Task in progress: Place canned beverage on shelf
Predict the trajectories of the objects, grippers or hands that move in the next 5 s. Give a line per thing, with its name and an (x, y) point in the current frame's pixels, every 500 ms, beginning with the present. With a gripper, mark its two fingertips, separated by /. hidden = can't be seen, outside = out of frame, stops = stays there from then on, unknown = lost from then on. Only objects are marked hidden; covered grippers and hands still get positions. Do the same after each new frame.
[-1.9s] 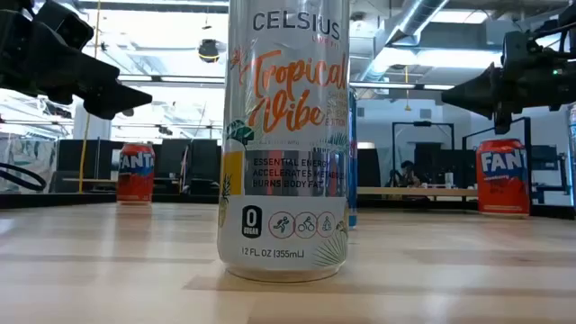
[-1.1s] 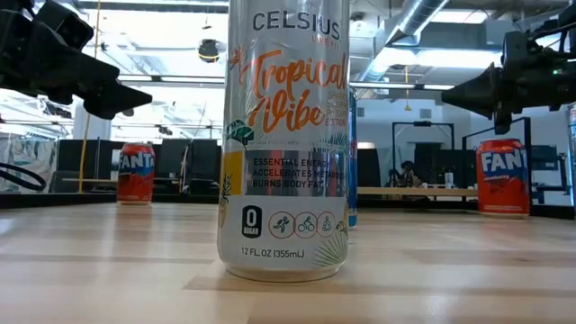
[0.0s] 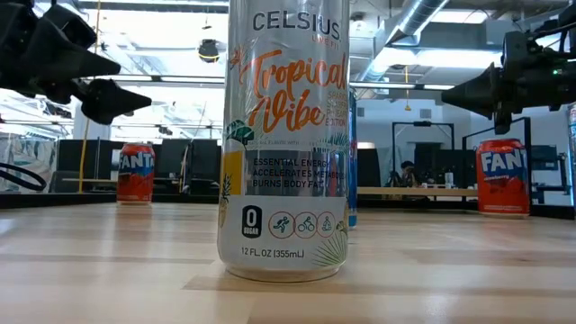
robot's left gripper: (149, 98)/(120, 66) (156, 62)/(139, 36) (162, 44)/(151, 19) (184, 60)/(197, 51) (186, 73)/(198, 62) (193, 90)/(206, 80) (198, 84)/(209, 70) (200, 83)/(211, 65) (200, 88)/(208, 70) stops
robot's right gripper: (441, 96)/(442, 100) (441, 96)/(442, 100) (444, 68)/(444, 72) (440, 20)/(439, 23) (405, 26)/(405, 30) (439, 47)/(439, 60) (465, 91)/(471, 96) (474, 116)/(486, 119) (495, 126)/(510, 127) (497, 139)/(517, 142) (491, 151)/(512, 153)

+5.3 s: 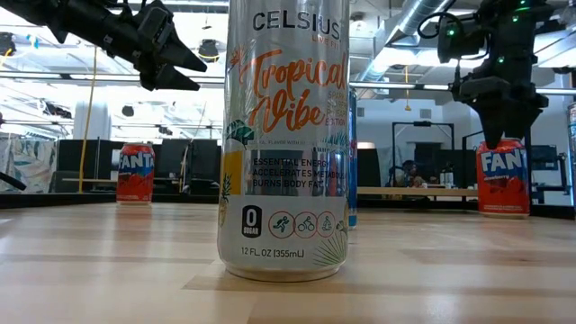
red Fanta can: (503, 178) (459, 165) (415, 152) (377, 149) (358, 157) (358, 157) (358, 157) (355, 157) hidden hidden hidden
robot's right gripper: (492, 151)/(511, 153) (481, 137)/(498, 140) (427, 100)/(439, 106) (362, 122)/(372, 127) (359, 113)/(368, 119) (383, 115)/(392, 124) (383, 149)/(383, 150) (370, 157)/(370, 158) (354, 156)/(354, 156) (348, 153)/(348, 153) (349, 154)/(349, 154)

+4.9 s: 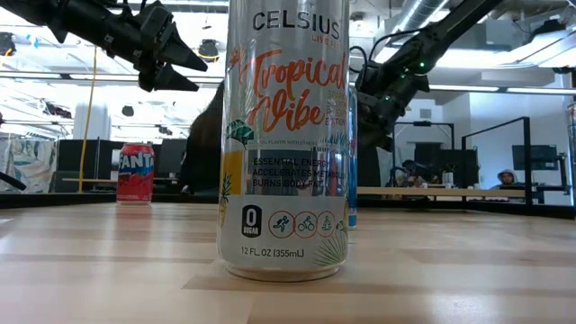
robot's left gripper: (200, 88)/(208, 69) (200, 88)/(209, 68) (200, 88)/(209, 67) (200, 88)/(209, 67) (200, 88)/(209, 67) (200, 88)/(209, 67) (200, 88)/(209, 67) (200, 89)/(208, 69) (202, 85)/(208, 64) (207, 89)/(211, 66) (209, 95)/(207, 78)
robot's right gripper: (350, 154)/(350, 155) (342, 150)/(342, 150) (334, 144)/(334, 144) (336, 146)/(336, 146) (336, 147)/(336, 147) (336, 146)/(336, 146) (344, 143)/(344, 144) (363, 91)/(363, 91) (369, 40)/(369, 40) (352, 38)/(352, 39) (336, 40)/(336, 40)

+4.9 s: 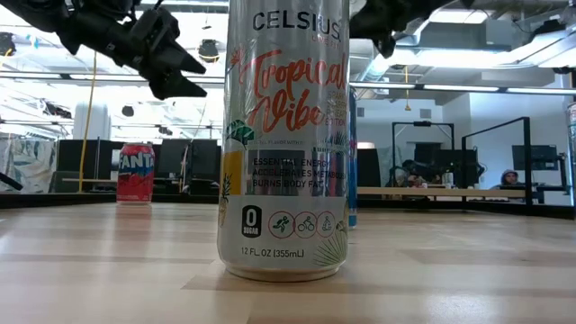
robot's left gripper: (208, 93)/(206, 71) (213, 109)/(215, 89) (205, 107)/(215, 89) (236, 40)/outside (302, 62)/(276, 27) (326, 107)/(299, 75) (317, 131)/(293, 106) (314, 154)/(292, 134) (312, 151)/(296, 137) (300, 124)/(286, 112) (322, 7)/outside
robot's right gripper: (339, 34)/(339, 34) (326, 40)/(326, 40) (352, 23)/(352, 23) (376, 11)/(375, 12) (378, 24)/(377, 25) (379, 31)/(379, 33) (378, 28)/(377, 30) (377, 27)/(376, 28) (377, 26)/(376, 27) (377, 27)/(376, 28) (392, 12)/(392, 14)

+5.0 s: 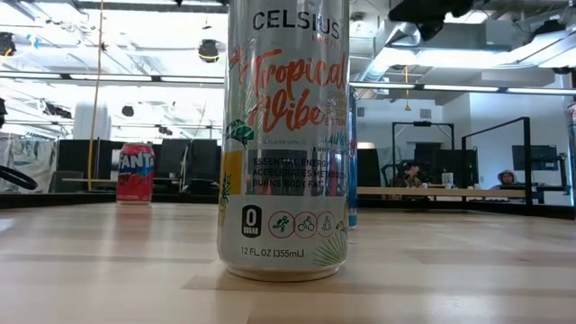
robot's left gripper: (322, 7)/outside (377, 85)/(383, 76) (388, 135)/(397, 130) (381, 145)/(393, 140) (381, 115)/(391, 105) (320, 25)/(323, 3) (255, 17)/outside (225, 29)/(220, 3) stops
robot's right gripper: (392, 12)/(392, 14) (402, 19)/(402, 20) (403, 28)/(403, 29) (401, 32)/(401, 33) (403, 36)/(403, 36) (400, 87)/(400, 88) (388, 136)/(388, 136) (371, 151)/(372, 151) (365, 147)/(366, 147) (380, 145)/(381, 145) (378, 141)/(379, 141)

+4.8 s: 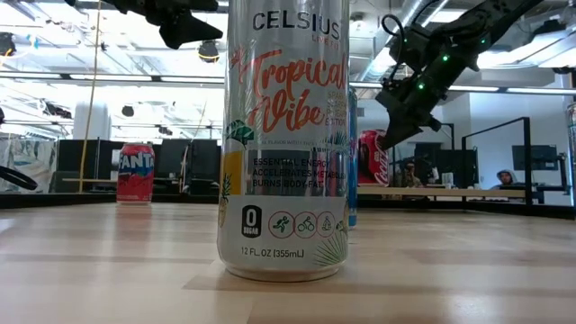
robot's right gripper: (382, 145)/(383, 146) (375, 140)/(376, 140) (365, 136)/(366, 136) (353, 147)/(354, 147) (352, 141)/(352, 141) (402, 129)/(403, 129) (391, 148)/(392, 148) (383, 146)/(384, 147) (380, 148)/(380, 148) (358, 139)/(359, 139) (353, 146)/(354, 146)

